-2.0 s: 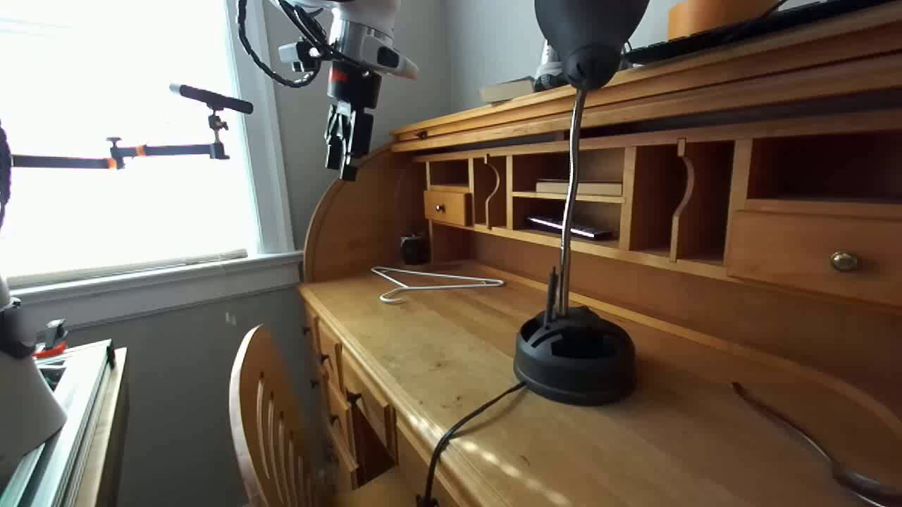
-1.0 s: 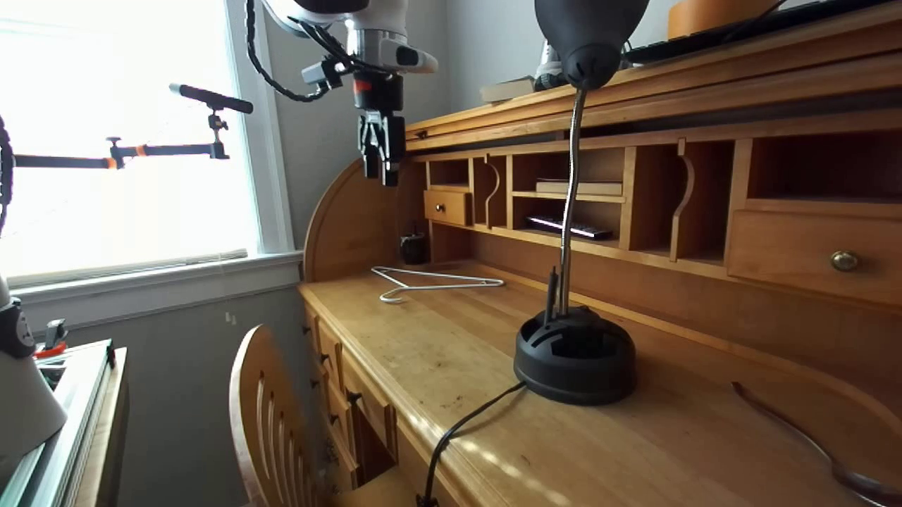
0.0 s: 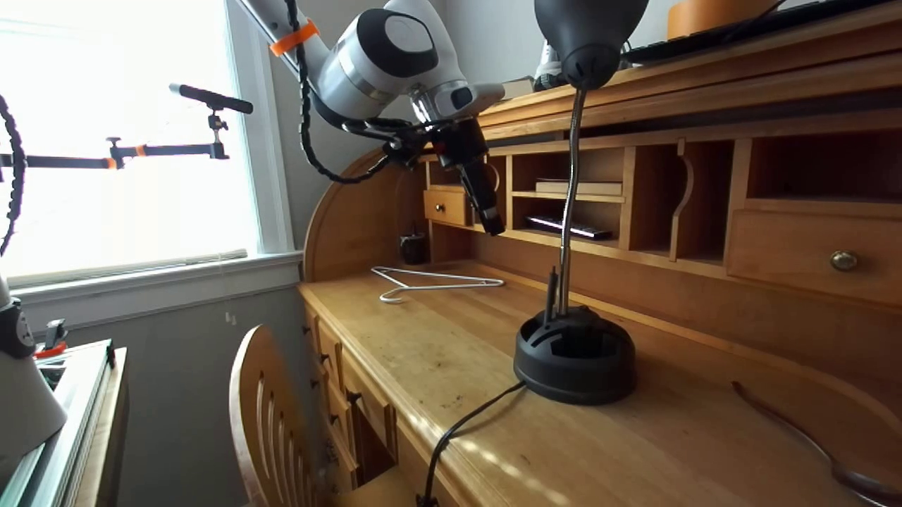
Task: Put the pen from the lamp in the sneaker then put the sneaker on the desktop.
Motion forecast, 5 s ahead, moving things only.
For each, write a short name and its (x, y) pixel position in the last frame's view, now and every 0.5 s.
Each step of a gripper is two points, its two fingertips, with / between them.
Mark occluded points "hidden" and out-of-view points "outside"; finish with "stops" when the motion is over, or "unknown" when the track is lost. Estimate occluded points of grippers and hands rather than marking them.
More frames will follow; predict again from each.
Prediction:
black pen: (550, 301) (550, 301) (550, 301) (550, 301) (550, 303) (547, 304) (547, 305) (547, 306) (547, 308) (540, 301) (513, 257)
gripper: (499, 234)/(492, 232) (517, 259)/(512, 255) (537, 281)/(530, 277) (559, 288)/(551, 286) (562, 292)/(555, 290) (561, 294)/(557, 293) (562, 295)/(560, 294) (560, 292)/(554, 289) (558, 294)/(556, 293) (554, 292)/(553, 292) (524, 243)/(523, 242)

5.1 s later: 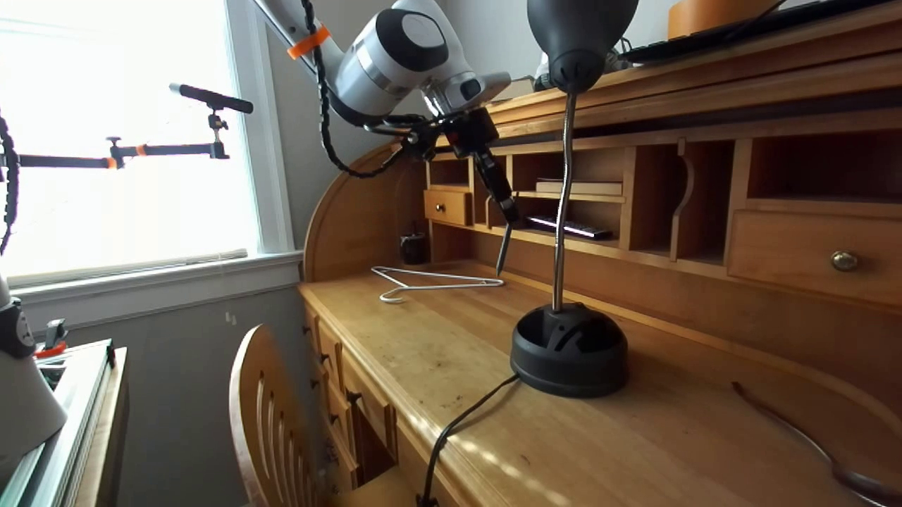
black pen: (505, 244) (479, 176) (484, 109) (491, 42) (506, 4) hidden hidden hidden hidden hidden hidden
gripper: (517, 225)/(516, 225) (489, 151)/(487, 152) (479, 77)/(477, 79) (492, 8)/(489, 10) outside outside outside outside/(578, 0) (590, 9)/(574, 15) outside/(558, 7) (572, 27)/(544, 37)

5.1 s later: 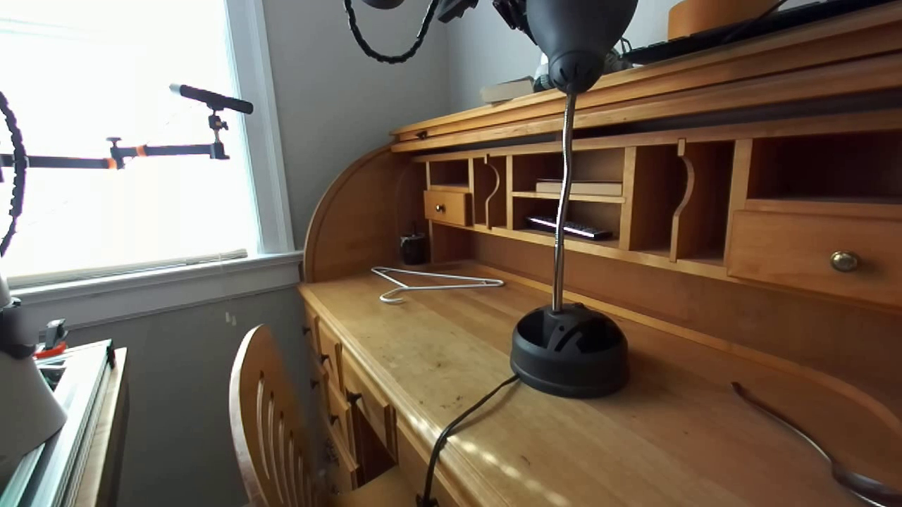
grey and blue sneaker: (578, 62) (579, 62) (583, 62) (585, 62) (568, 64) (551, 65) stops
gripper: (571, 31)/(543, 41) (572, 44)/(540, 55) (589, 45)/(555, 58) (586, 48)/(559, 58) (556, 50)/(533, 56) (546, 33)/(523, 40) (541, 37)/(518, 45) (542, 47)/(519, 54) (544, 43)/(514, 52) (541, 32)/(510, 41) (532, 15)/(505, 21)

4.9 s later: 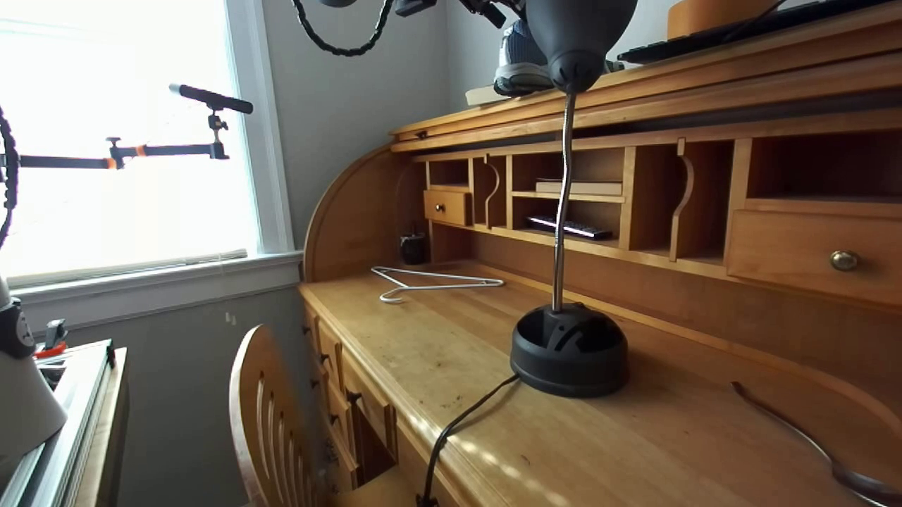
grey and blue sneaker: (550, 63) (550, 63) (550, 63) (550, 63) (549, 63) (546, 63) (538, 63) (514, 62) (481, 63) (445, 80) (420, 130)
gripper: (531, 18)/(504, 24) (526, 10)/(504, 15) (525, 5)/(508, 10) (538, 22)/(522, 25) (553, 44)/(540, 46) (551, 58)/(547, 58) (539, 61)/(536, 60) (514, 58)/(511, 58) (479, 57)/(476, 57) (442, 72)/(439, 72) (417, 124)/(415, 123)

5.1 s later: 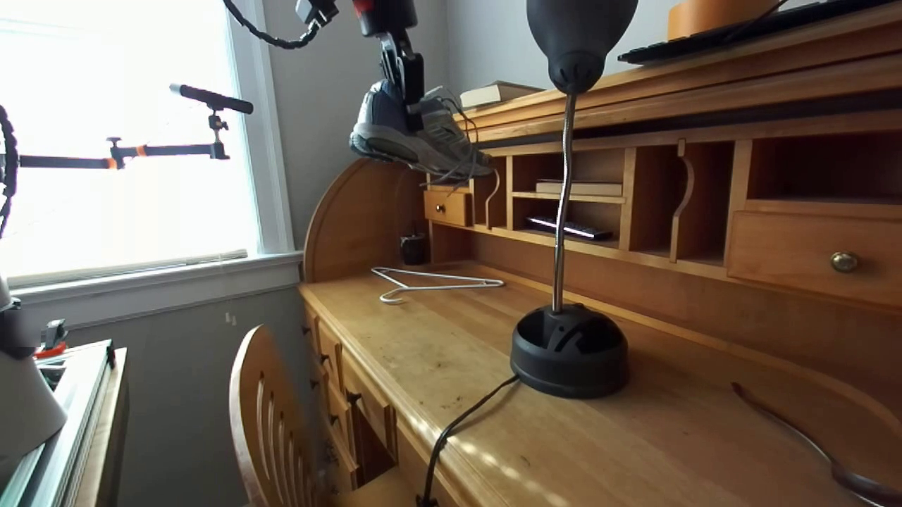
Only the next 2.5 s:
grey and blue sneaker: (417, 137) (421, 205) (429, 237) (436, 265) (443, 289) (451, 307)
gripper: (418, 131)/(415, 131) (423, 204)/(421, 203) (431, 250)/(429, 248) (437, 274)/(434, 272) (442, 295)/(440, 292) (452, 310)/(445, 301)

